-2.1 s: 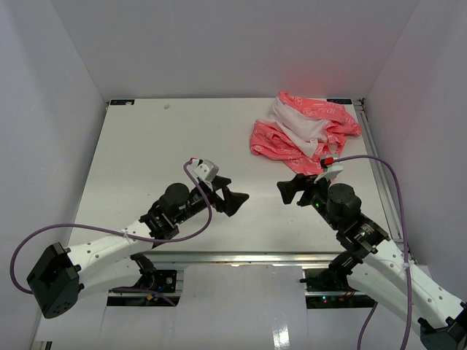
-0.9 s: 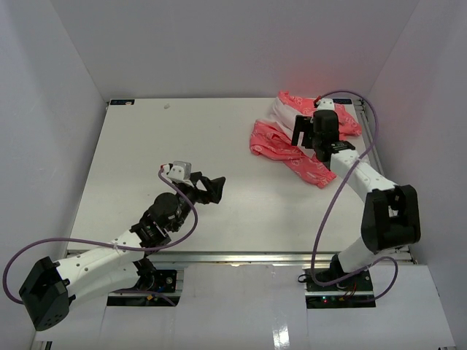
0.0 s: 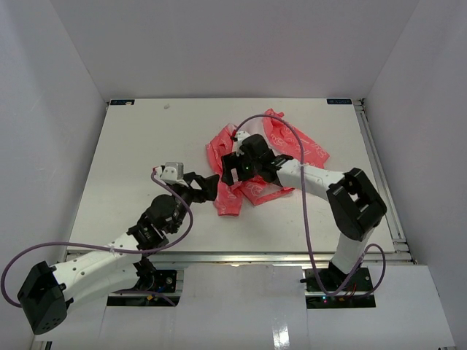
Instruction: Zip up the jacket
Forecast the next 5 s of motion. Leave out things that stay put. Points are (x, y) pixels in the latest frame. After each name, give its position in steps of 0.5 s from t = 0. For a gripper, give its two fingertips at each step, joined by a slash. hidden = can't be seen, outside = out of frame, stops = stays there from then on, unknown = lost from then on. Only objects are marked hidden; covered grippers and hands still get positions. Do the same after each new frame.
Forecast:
pink jacket with white lining: (261, 160) (255, 163) (257, 163) (256, 163) (257, 163) (258, 164) (258, 171) stops
robot's left gripper: (195, 172)/(217, 174) (203, 175)/(226, 178) (214, 179)/(235, 181) (200, 185)/(221, 183) (190, 183)/(212, 179) (222, 182)/(240, 187) (237, 193)/(251, 199) (232, 193)/(248, 198) (230, 188)/(244, 192) (242, 192)/(254, 197) (244, 189)/(255, 194)
robot's right gripper: (223, 179)/(240, 172) (253, 150)/(275, 144) (278, 165)/(301, 163) (291, 163)/(304, 162) (292, 166)/(292, 166) (257, 186)/(257, 186) (247, 197)/(247, 197) (246, 198)/(252, 195) (255, 197)/(268, 194) (263, 201)/(275, 197) (262, 203)/(274, 199)

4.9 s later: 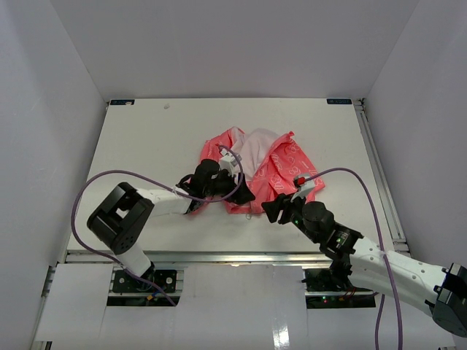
robot's left gripper: (244, 192)/(255, 197) (246, 189)/(257, 195) (247, 197)/(257, 202) (252, 199)/(259, 203) (259, 201)/(259, 201) stops
robot's right gripper: (262, 203)/(274, 200) (262, 203)/(274, 199) (263, 201)/(275, 197) (263, 201)/(275, 197) (258, 208)/(268, 203) (261, 208)/(270, 202) (260, 209)/(265, 205) stops

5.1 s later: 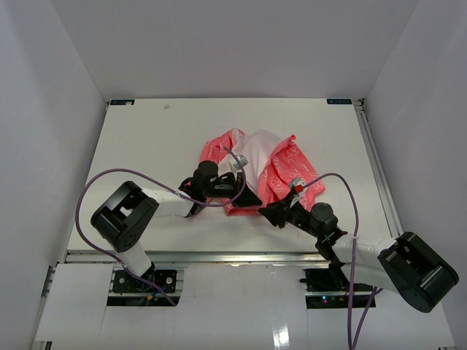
robot's left gripper: (262, 202)/(262, 202) (261, 202)/(261, 202) (261, 202)/(261, 202) (261, 203)/(261, 203) (261, 203)/(261, 203) (261, 202)/(261, 202) (255, 200)/(259, 204) (254, 202)/(257, 205) (252, 203)/(257, 207) (207, 168)/(219, 166) (203, 182)/(213, 179)
robot's right gripper: (259, 208)/(261, 206) (259, 210)/(261, 208) (259, 210)/(259, 210) (259, 208)/(261, 207) (258, 208)/(260, 206) (258, 206)/(258, 206) (259, 203)/(259, 203) (261, 200)/(261, 200) (264, 198)/(264, 198) stops

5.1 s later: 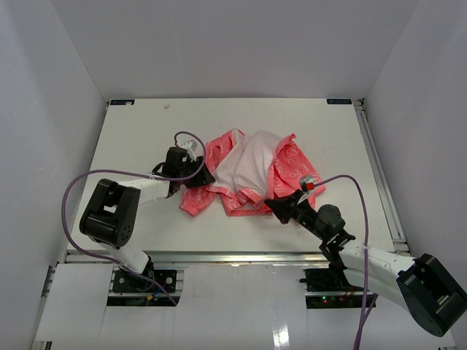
robot's left gripper: (205, 181)/(214, 179) (217, 179)/(217, 179) (194, 163)/(194, 163) (232, 194)/(248, 200) (217, 184)/(227, 184) (228, 203)/(235, 201) (230, 208)/(236, 203) (238, 202)/(239, 201) (221, 181)/(221, 181) (197, 182)/(197, 182) (222, 206)/(224, 207)
robot's right gripper: (265, 199)/(265, 199) (265, 200)/(265, 200) (261, 208)/(261, 208) (265, 203)/(265, 203) stops

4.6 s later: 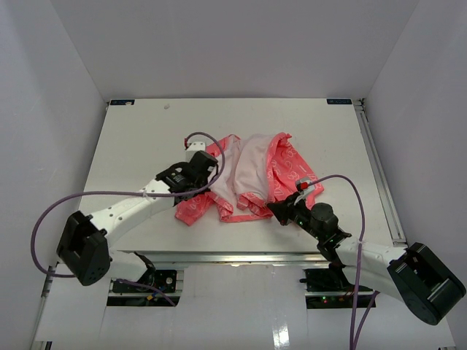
pink jacket with white lining: (252, 179) (252, 179) (252, 179) (252, 179) (243, 185) (223, 196) stops
robot's left gripper: (199, 184)/(199, 184) (225, 206)/(227, 207) (237, 205)/(249, 211) (234, 195)/(245, 199) (176, 165)/(176, 165) (198, 176)/(198, 176) (217, 190)/(233, 195) (194, 194)/(201, 193) (211, 203)/(220, 202) (217, 202)/(224, 201) (221, 202)/(224, 201)

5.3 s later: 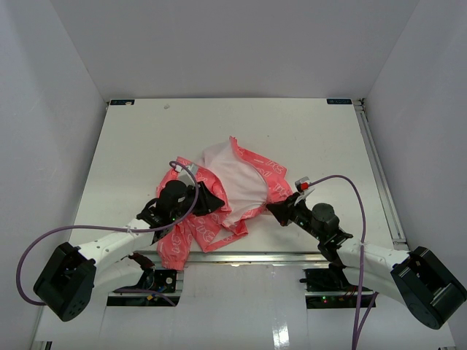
robot's right gripper: (267, 204)/(267, 204) (266, 206)/(266, 206) (254, 205)/(254, 205) (243, 208)/(243, 208) (234, 208)/(234, 208) (230, 206)/(230, 206) (229, 204)/(229, 204) stops

